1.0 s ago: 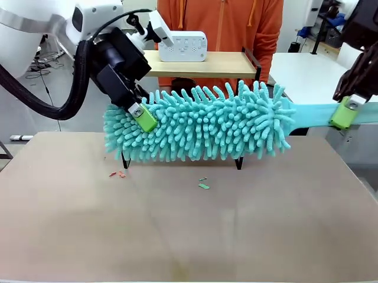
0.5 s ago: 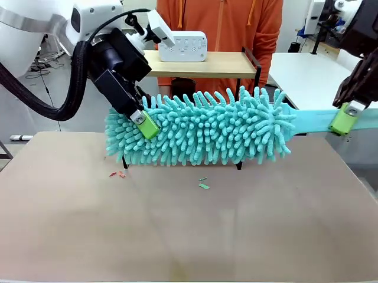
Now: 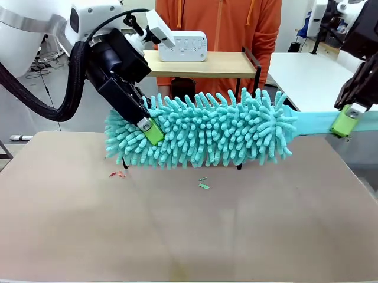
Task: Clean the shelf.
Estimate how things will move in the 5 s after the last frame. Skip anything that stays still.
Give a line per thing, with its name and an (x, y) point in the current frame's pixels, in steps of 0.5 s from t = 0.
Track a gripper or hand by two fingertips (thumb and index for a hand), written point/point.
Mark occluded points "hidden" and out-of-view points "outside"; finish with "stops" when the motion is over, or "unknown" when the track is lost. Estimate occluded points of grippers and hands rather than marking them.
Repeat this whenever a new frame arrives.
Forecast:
turquoise microfiber duster: (236, 128) (237, 127) (234, 124) (209, 113) (123, 78) (38, 42) (27, 54) (35, 78) (37, 83) (38, 83) (76, 70)
hand on the left: outside outside outside outside outside (168, 116)/(164, 123) (122, 90)/(117, 90) (66, 58)/(58, 49) (77, 58)/(65, 55) (78, 58)/(67, 56) (105, 65)/(97, 66)
robot's left gripper: (162, 143)/(169, 144) (163, 143)/(168, 144) (162, 143)/(166, 143) (151, 132)/(155, 133) (116, 64)/(121, 67) (8, 31)/(13, 36) (49, 102)/(49, 107) (39, 91)/(39, 96) (41, 93)/(41, 98) (38, 88)/(39, 103) (37, 82)/(39, 103)
robot's right gripper: (335, 135)/(338, 133) (333, 135)/(343, 131) (330, 116)/(343, 98) (329, 145)/(339, 112) (324, 159)/(330, 127) (325, 157)/(333, 124) stops

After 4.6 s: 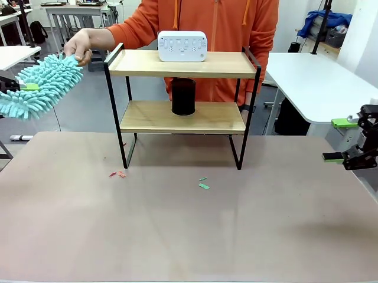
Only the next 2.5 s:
turquoise microfiber duster: (38, 83) (85, 67) (132, 50) (169, 36) (166, 36) (165, 35)
hand on the left: (79, 58)/(67, 56) (111, 67)/(104, 68) (144, 76)/(142, 80) (171, 83)/(171, 90) (170, 85)/(171, 92) (169, 86)/(171, 93)
robot's left gripper: (35, 83)/(36, 107) (37, 79)/(40, 103) (65, 100)/(76, 128) (60, 98)/(70, 126) stops

